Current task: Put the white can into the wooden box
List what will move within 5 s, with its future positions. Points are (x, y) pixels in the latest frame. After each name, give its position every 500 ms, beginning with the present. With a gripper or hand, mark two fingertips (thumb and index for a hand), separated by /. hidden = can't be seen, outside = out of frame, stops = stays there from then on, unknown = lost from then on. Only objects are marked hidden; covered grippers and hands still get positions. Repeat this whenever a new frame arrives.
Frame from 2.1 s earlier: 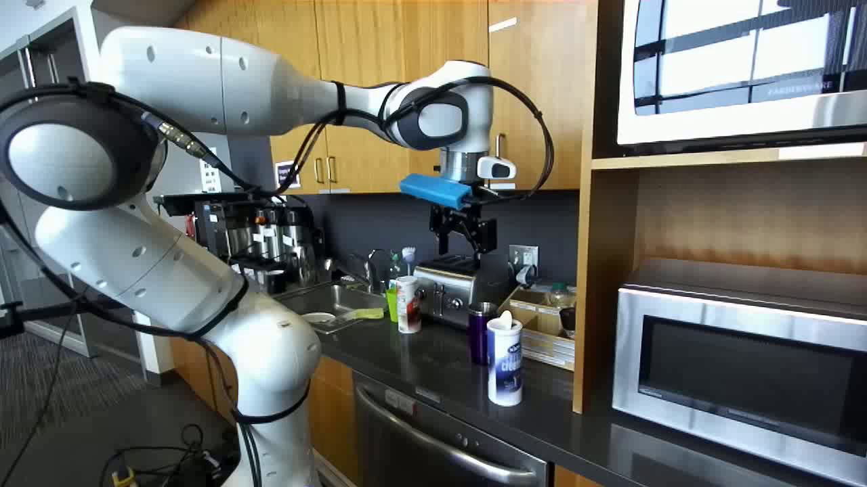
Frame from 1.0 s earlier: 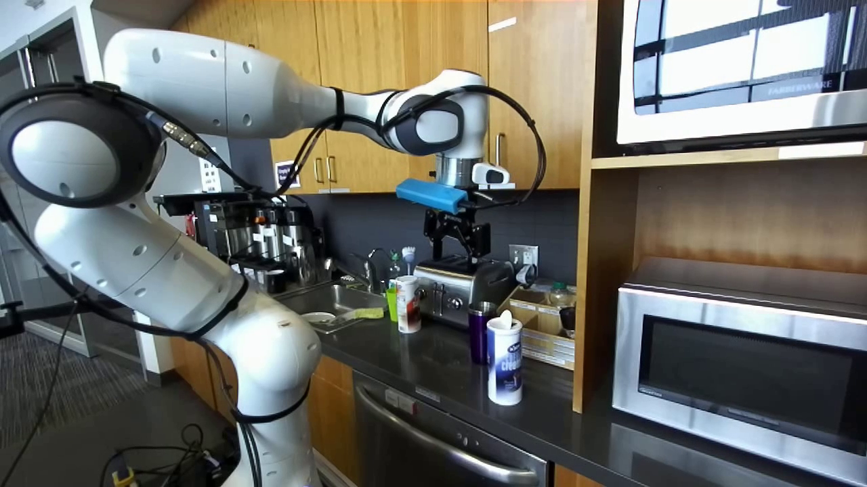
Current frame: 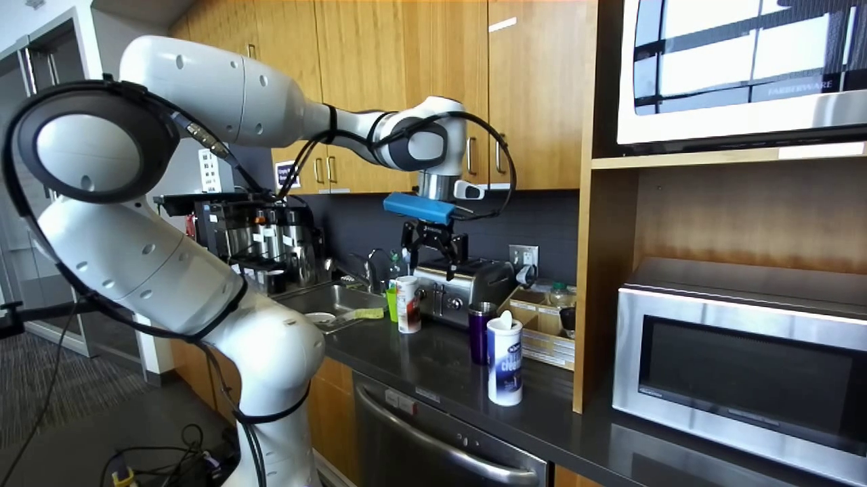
gripper: (449, 280)/(415, 269) (441, 281)/(408, 272) (432, 285)/(400, 279) (425, 290)/(394, 286) (431, 292)/(400, 289) (431, 283)/(402, 279) (425, 281)/(397, 277) (424, 279)/(396, 277) stops

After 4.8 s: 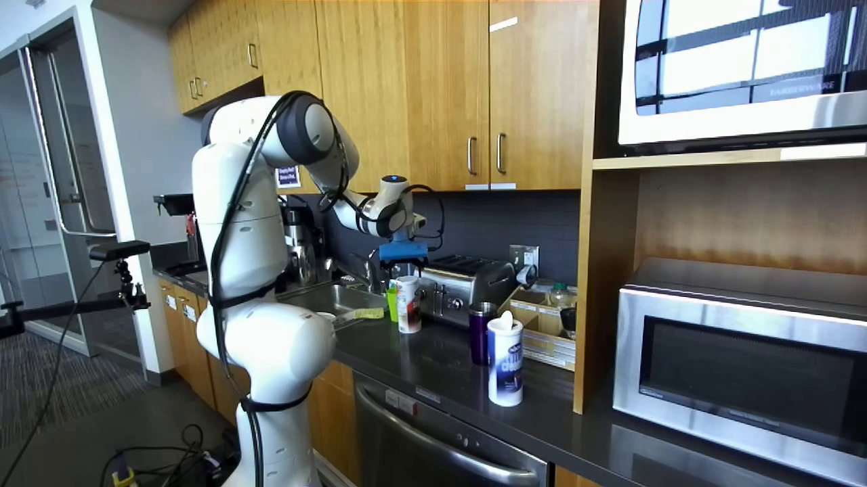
white can with red label: (408, 304) (408, 304) (408, 304) (408, 304) (410, 304) (414, 304) (417, 305) (421, 305) (428, 304) (437, 302) (442, 298)
human hand: outside (1, 245)/(5, 253) (3, 237)/(15, 249) (4, 231)/(22, 249) (7, 231)/(24, 249) (6, 228)/(19, 246) (4, 229)/(12, 247) (2, 231)/(6, 248) outside outside outside
gripper: (419, 276)/(393, 277) (420, 277)/(395, 280) (420, 280)/(394, 283) (419, 281)/(394, 284) (424, 285)/(399, 290) (425, 286)/(402, 292) (425, 287)/(404, 292) (430, 288)/(408, 293) (440, 291)/(417, 294) (450, 286)/(427, 287) (456, 280)/(433, 281)

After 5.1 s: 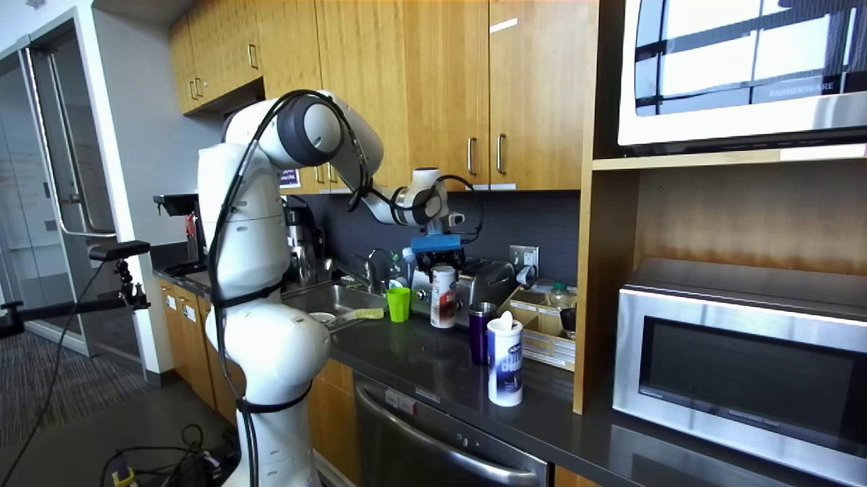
white can with red label: (443, 298) (450, 293) (460, 289) (468, 283) (478, 279) (487, 277) (497, 275) (502, 275) (505, 275) (511, 278) (513, 280)
human hand: outside outside outside (1, 225)/(4, 238) (2, 218)/(7, 234) (3, 210)/(11, 229) (2, 222)/(8, 236) (1, 229)/(7, 243) (0, 243)/(3, 252) outside outside
gripper: (457, 280)/(433, 281) (463, 275)/(439, 277) (473, 273)/(449, 275) (481, 266)/(456, 269) (490, 261)/(465, 265) (499, 259)/(474, 262) (508, 255)/(483, 259) (514, 256)/(489, 259) (517, 255)/(492, 257) (524, 257)/(499, 260) (525, 260)/(500, 261)

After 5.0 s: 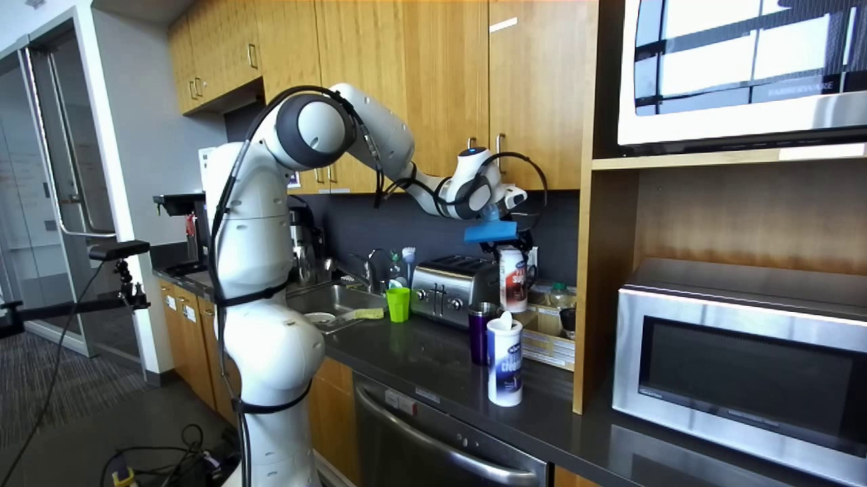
white can with red label: (513, 280) (513, 283) (512, 284) (512, 287) (512, 289) (513, 291) (514, 293) (515, 295) (515, 298) stops
human hand: outside outside outside (1, 250)/(8, 261) (2, 249)/(11, 262) (3, 247)/(13, 264) (3, 245)/(15, 266) (3, 247)/(16, 269) (3, 252)/(16, 273) (3, 264)/(13, 279) (3, 270)/(12, 284)
gripper: (525, 260)/(500, 261) (526, 263)/(501, 264) (525, 265)/(500, 265) (525, 267)/(501, 266) (526, 269)/(501, 268) (526, 271)/(502, 269) (528, 273)/(503, 271) (528, 275)/(503, 273) (529, 277)/(504, 276) stops

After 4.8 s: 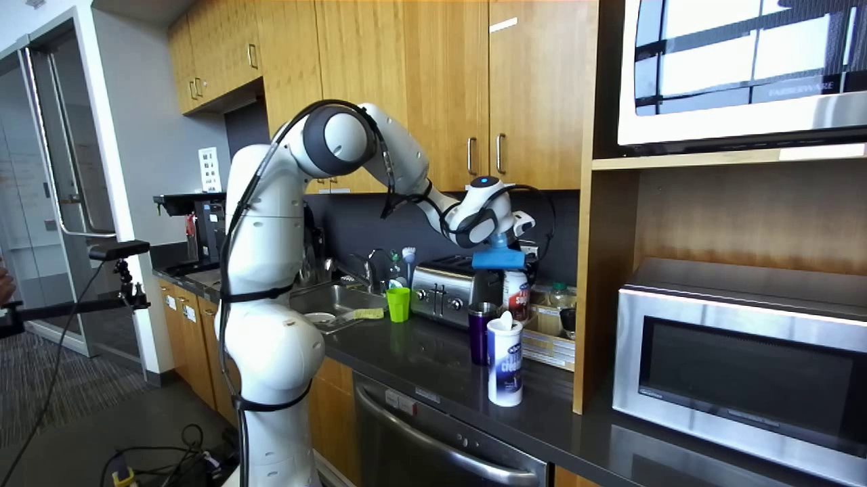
gripper: (529, 281)/(504, 281) (528, 285)/(504, 284) (528, 289)/(503, 289) (527, 294)/(502, 293) (525, 297)/(500, 298) (524, 296)/(499, 298) (524, 296)/(498, 298) (530, 294)/(501, 297) (529, 291)/(500, 294) (520, 289)/(491, 291) (514, 285)/(485, 286)

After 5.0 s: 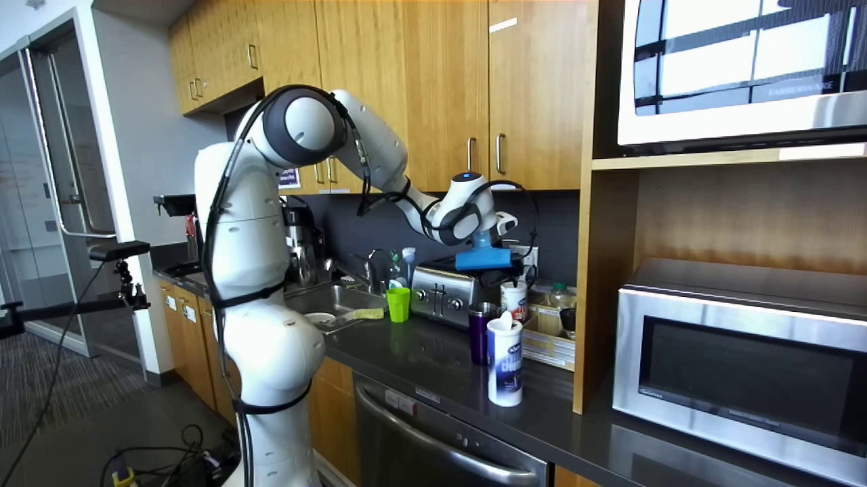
gripper: (514, 285)/(485, 286) (510, 279)/(480, 281) (502, 271)/(471, 273) (489, 270)/(458, 271) (473, 274)/(442, 274) (458, 279)/(427, 276) (444, 278)/(416, 275) (435, 275)/(407, 272) (428, 272)/(399, 267) (422, 273)/(393, 266) (421, 273)/(392, 265)

